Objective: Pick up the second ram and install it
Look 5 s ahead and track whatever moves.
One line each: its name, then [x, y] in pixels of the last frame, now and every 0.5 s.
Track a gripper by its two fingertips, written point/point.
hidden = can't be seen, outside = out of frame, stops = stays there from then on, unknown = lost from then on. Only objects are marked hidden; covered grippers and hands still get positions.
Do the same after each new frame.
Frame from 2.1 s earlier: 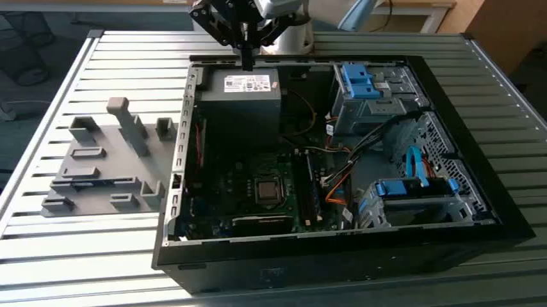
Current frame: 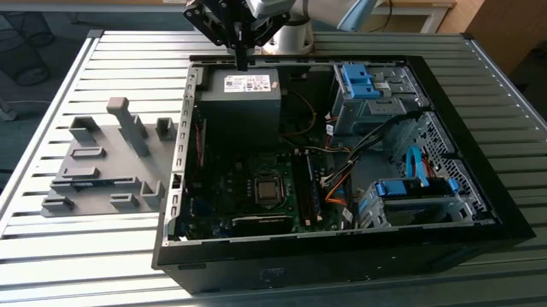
gripper: [244, 70]/[243, 70] [243, 70]/[242, 70] [243, 70]/[242, 70] [241, 70]/[241, 70] [240, 70]/[240, 70] [240, 71]/[239, 70] [237, 71]/[237, 71] [236, 71]/[235, 71] [234, 71]/[233, 71] stops

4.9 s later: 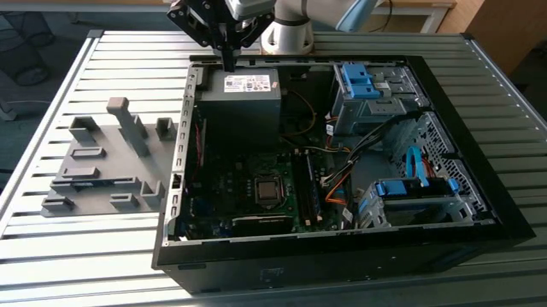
gripper: [232, 71]/[231, 71] [231, 71]/[230, 71] [230, 71]/[229, 71] [229, 72]/[229, 72] [228, 72]/[228, 72] [227, 72]/[227, 72] [227, 72]/[226, 72] [226, 72]/[225, 72] [225, 73]/[224, 73] [219, 75]/[218, 75] [218, 75]/[218, 75]

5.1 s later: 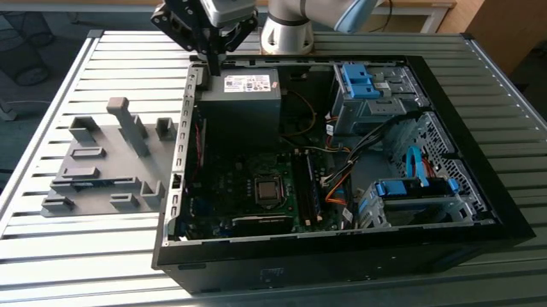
gripper: [218, 75]/[218, 75] [217, 75]/[217, 75] [216, 75]/[216, 75] [213, 76]/[212, 76] [212, 76]/[212, 76] [211, 76]/[211, 76] [209, 76]/[208, 76] [206, 76]/[206, 76] [204, 76]/[204, 76] stops

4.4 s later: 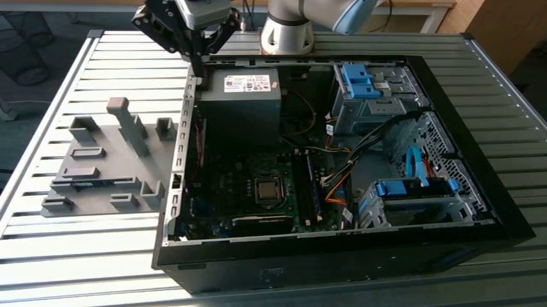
gripper: [203, 76]/[203, 76] [201, 76]/[201, 76] [200, 77]/[199, 77] [198, 77]/[197, 77] [196, 77]/[196, 77] [195, 78]/[195, 77] [193, 78]/[193, 78] [191, 78]/[191, 78] [189, 78]/[189, 78] stops

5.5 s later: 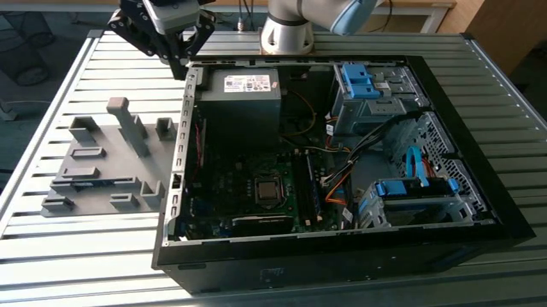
gripper: [184, 79]/[183, 79] [182, 79]/[181, 79] [180, 79]/[179, 79] [178, 79]/[178, 79] [176, 80]/[176, 80] [174, 80]/[174, 80] [172, 80]/[172, 80] [170, 80]/[169, 80] [168, 80]/[167, 80] [165, 80]/[165, 80] [163, 80]/[163, 80]

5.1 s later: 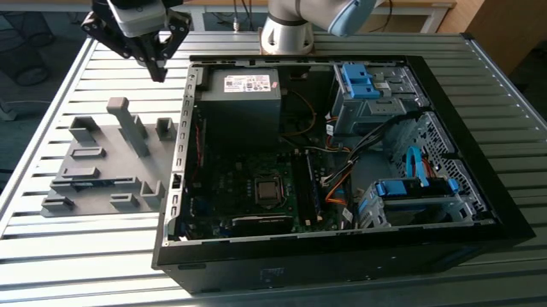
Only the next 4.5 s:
gripper: [162, 80]/[162, 80] [160, 81]/[160, 81] [158, 81]/[157, 81] [156, 81]/[155, 81] [153, 81]/[153, 81] [151, 81]/[150, 81] [148, 81]/[148, 81] [146, 81]/[145, 81] [141, 82]/[141, 82] [138, 82]/[138, 82]

